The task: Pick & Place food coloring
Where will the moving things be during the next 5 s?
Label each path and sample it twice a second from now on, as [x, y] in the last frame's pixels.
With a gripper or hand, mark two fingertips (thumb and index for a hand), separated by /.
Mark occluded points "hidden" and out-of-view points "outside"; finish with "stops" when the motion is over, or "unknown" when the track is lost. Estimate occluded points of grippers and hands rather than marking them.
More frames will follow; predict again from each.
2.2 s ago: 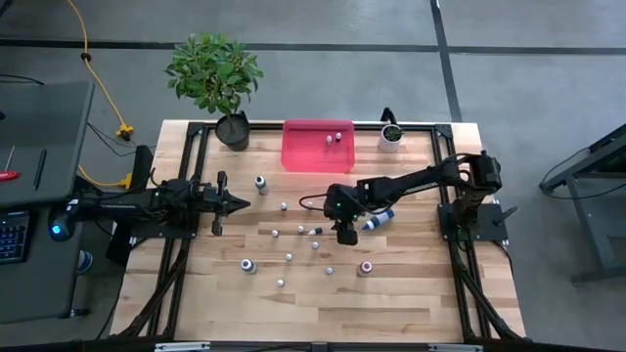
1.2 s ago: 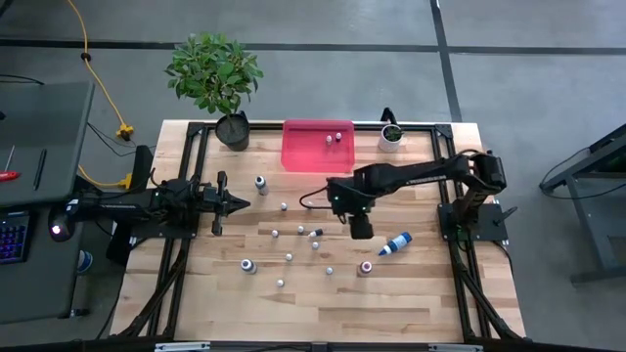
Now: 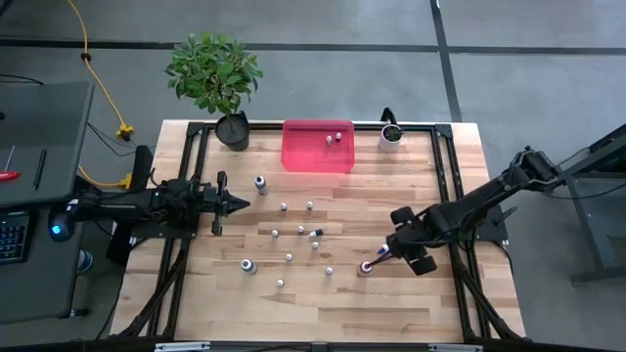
large blue food coloring bottle: [394, 244] hidden hidden hidden hidden hidden hidden hidden hidden hidden [318, 180]
right gripper: [402, 255]/[393, 238] [400, 255]/[391, 237] [398, 255]/[389, 236] [396, 254]/[386, 236] [397, 253]/[388, 236] [398, 253]/[389, 236] [397, 250]/[390, 239] [396, 249]/[391, 240] [380, 240]/[376, 231] [350, 219]/[352, 210] [315, 185]/[323, 177]

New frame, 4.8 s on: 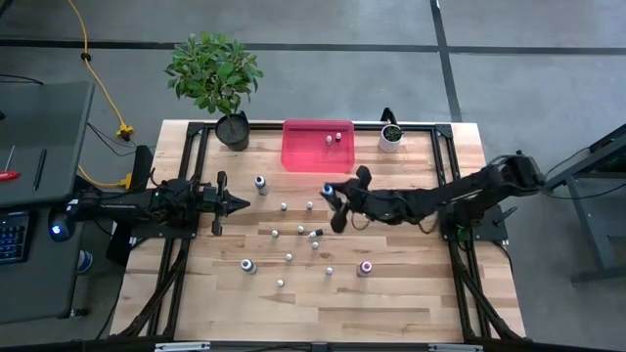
large blue food coloring bottle: [331, 196] [305, 164] hidden [294, 130] [293, 131] [292, 132] hidden hidden hidden hidden [298, 140]
right gripper: [329, 200]/[335, 193] [301, 165]/[309, 158] [294, 145]/[303, 140] [291, 133]/[299, 130] [290, 135]/[298, 131] [291, 137]/[299, 133] [293, 139]/[302, 136] [290, 141]/[304, 135] [279, 122]/[297, 114] [293, 146]/[308, 131] [323, 201]/[320, 183]

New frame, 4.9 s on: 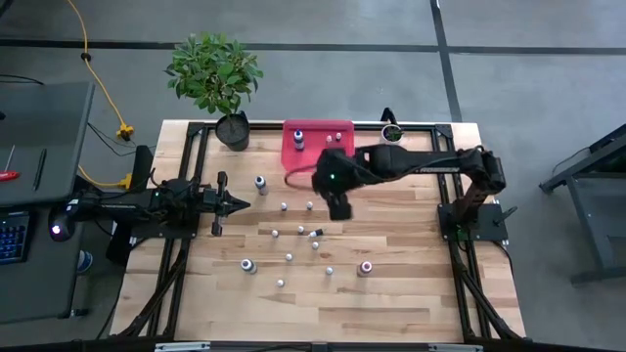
right gripper: [324, 196]/[321, 177] [322, 222]/[314, 205] [319, 233]/[309, 218] [317, 236]/[308, 222] [318, 238]/[310, 224] [319, 238]/[312, 226] [319, 236]/[315, 229] [318, 236]/[315, 230] [316, 234]/[313, 228] [303, 215]/[304, 209] [314, 196]/[317, 192]

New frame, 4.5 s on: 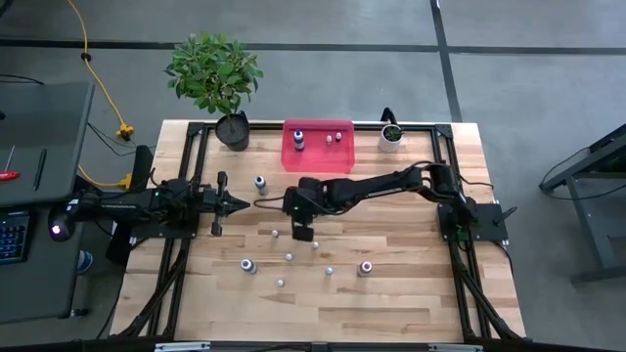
small dark food coloring bottle: hidden hidden hidden [334, 158] [325, 149] [319, 146] hidden hidden hidden hidden hidden
right gripper: [303, 215]/[304, 209] [314, 196]/[317, 192] [324, 177]/[330, 175] [331, 161]/[338, 159] [322, 152]/[329, 150] [316, 149]/[323, 147] [314, 152]/[320, 150] [312, 154]/[320, 152] [310, 151]/[323, 146] [317, 157]/[329, 150] [335, 187]/[342, 175]

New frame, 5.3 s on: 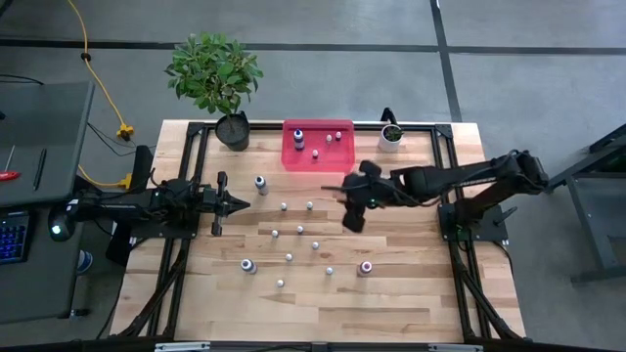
right gripper: [345, 204]/[350, 190] [352, 228]/[352, 212] [350, 250]/[347, 233] [336, 268]/[332, 252] [329, 280]/[326, 264] [327, 280]/[326, 264] [327, 277]/[327, 262] [329, 279]/[329, 264] stops

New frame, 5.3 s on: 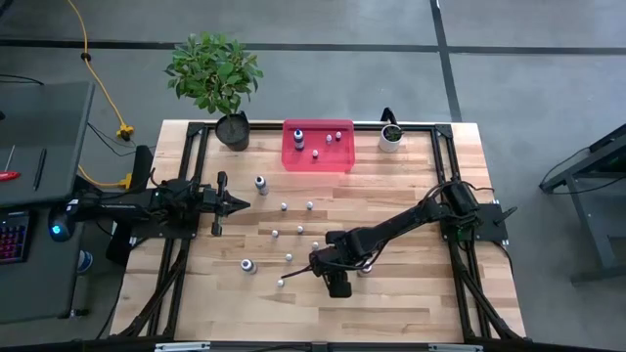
right gripper: [330, 275]/[330, 268] [329, 275]/[329, 268] [329, 275]/[329, 268] [329, 275]/[329, 268] [331, 262]/[331, 255] [338, 226]/[338, 219] [345, 185]/[347, 178] [340, 151]/[342, 145] [325, 124]/[328, 118] [316, 121]/[319, 115] [317, 126]/[320, 120]
human hand: outside outside outside outside outside outside outside outside [324, 350]/[337, 346] [317, 332]/[322, 317] [314, 324]/[321, 311]

